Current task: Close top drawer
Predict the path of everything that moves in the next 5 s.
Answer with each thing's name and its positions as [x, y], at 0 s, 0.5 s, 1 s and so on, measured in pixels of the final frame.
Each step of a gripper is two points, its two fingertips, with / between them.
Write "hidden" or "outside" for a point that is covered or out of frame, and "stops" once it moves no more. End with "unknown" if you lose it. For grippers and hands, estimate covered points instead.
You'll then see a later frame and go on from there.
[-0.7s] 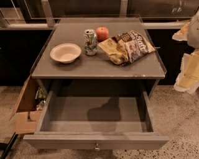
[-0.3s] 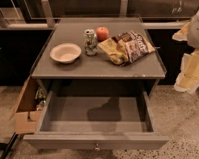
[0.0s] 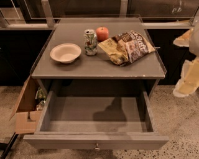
robot gripper with yellow fingers: [174, 43]/[174, 93] [179, 68]/[169, 119] [177, 82]/[163, 131] [171, 91]/[159, 129] [164, 102]/[159, 116] [163, 105]/[161, 111] [159, 114]/[159, 117] [154, 125]/[154, 128] [150, 134]/[149, 137] [147, 145]/[147, 148] [148, 150]/[147, 153]

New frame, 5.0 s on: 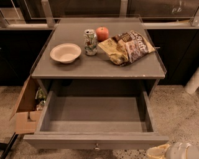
gray wooden top drawer: [97, 116] [97, 116] [97, 114] [97, 108] [97, 102] [98, 98] [98, 98] [98, 97] [98, 94] [98, 91] [98, 90]
robot gripper with yellow fingers: [148, 150]/[147, 153] [146, 147]/[145, 149] [143, 142]/[142, 145] [138, 134]/[137, 137] [129, 122]/[128, 125] [124, 115]/[123, 117] [125, 115]/[124, 117] [125, 111]/[124, 114] [123, 108]/[123, 110] [124, 104]/[124, 107] [124, 101]/[124, 103]

